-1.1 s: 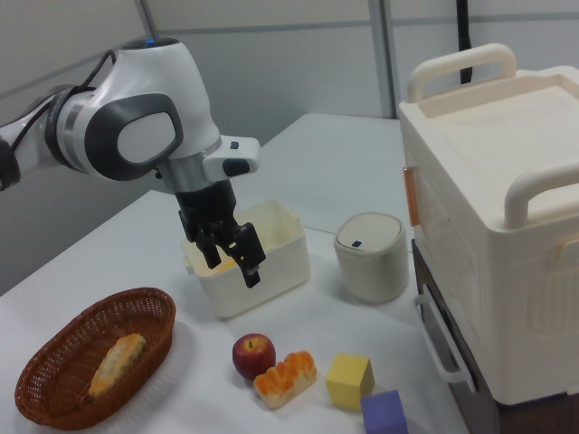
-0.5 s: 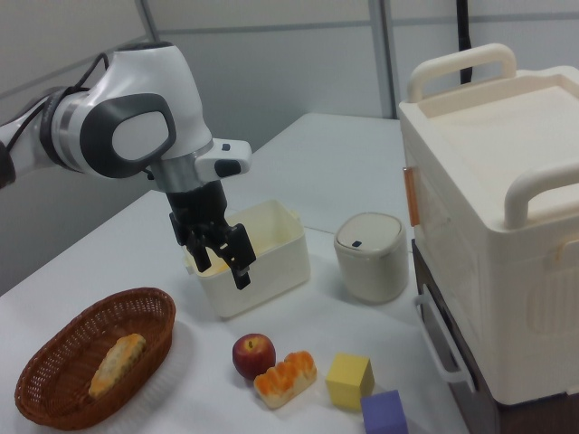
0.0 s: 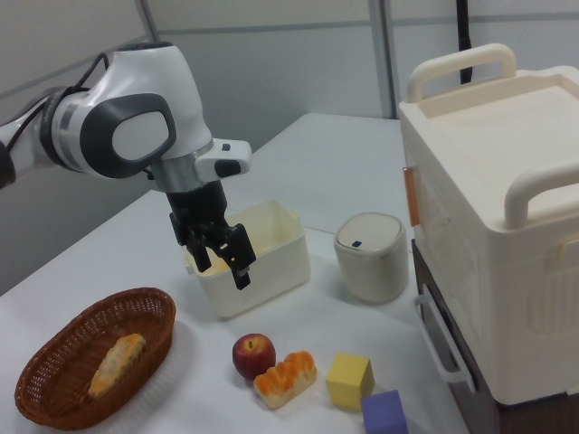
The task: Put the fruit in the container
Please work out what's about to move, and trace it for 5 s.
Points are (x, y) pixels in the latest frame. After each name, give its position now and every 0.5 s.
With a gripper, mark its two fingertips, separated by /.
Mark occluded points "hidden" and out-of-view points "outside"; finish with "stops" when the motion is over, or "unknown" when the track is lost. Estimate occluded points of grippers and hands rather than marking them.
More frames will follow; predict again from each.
red apple: (254, 356) (254, 356) (254, 356) (254, 356) (254, 356) (254, 346) (254, 336) (253, 320) (240, 267) (232, 232) hidden
gripper: (244, 285)/(208, 270) (241, 292)/(212, 272) (259, 306)/(229, 287) (278, 330)/(249, 309) (265, 345)/(235, 327) (266, 358)/(236, 341) (265, 361)/(239, 347) (268, 325)/(243, 310) (266, 262)/(240, 250) (242, 234)/(216, 224) (243, 238)/(212, 227)

